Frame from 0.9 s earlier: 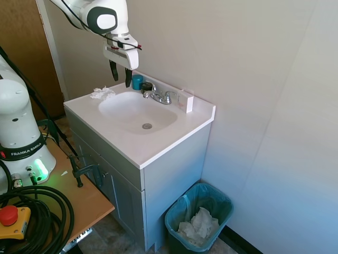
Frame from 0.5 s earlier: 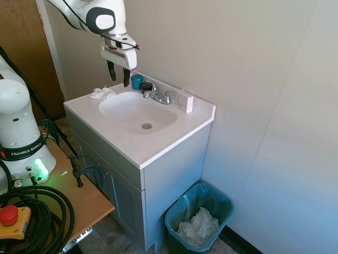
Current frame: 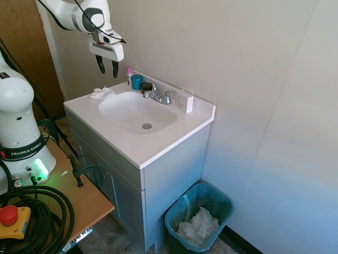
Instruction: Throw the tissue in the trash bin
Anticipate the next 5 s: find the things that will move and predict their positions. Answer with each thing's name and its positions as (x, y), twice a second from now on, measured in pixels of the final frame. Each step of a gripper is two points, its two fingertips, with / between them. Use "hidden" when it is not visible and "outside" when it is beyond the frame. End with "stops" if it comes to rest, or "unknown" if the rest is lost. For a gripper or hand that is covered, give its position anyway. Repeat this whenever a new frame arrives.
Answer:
crumpled white tissue: (102, 94) (102, 94) (103, 94) (103, 94) (103, 93) (103, 89) (111, 55) (156, 38) (217, 97) (217, 132) (210, 163)
robot gripper with black fingers: (104, 74)/(115, 78) (99, 85)/(110, 89) (98, 90)/(108, 94) (99, 92)/(107, 97) (101, 92)/(105, 95) (102, 89)/(104, 91) (111, 55)/(112, 57) (157, 38)/(158, 41) (217, 97)/(218, 99) (217, 132)/(217, 134) (216, 132)/(217, 138)

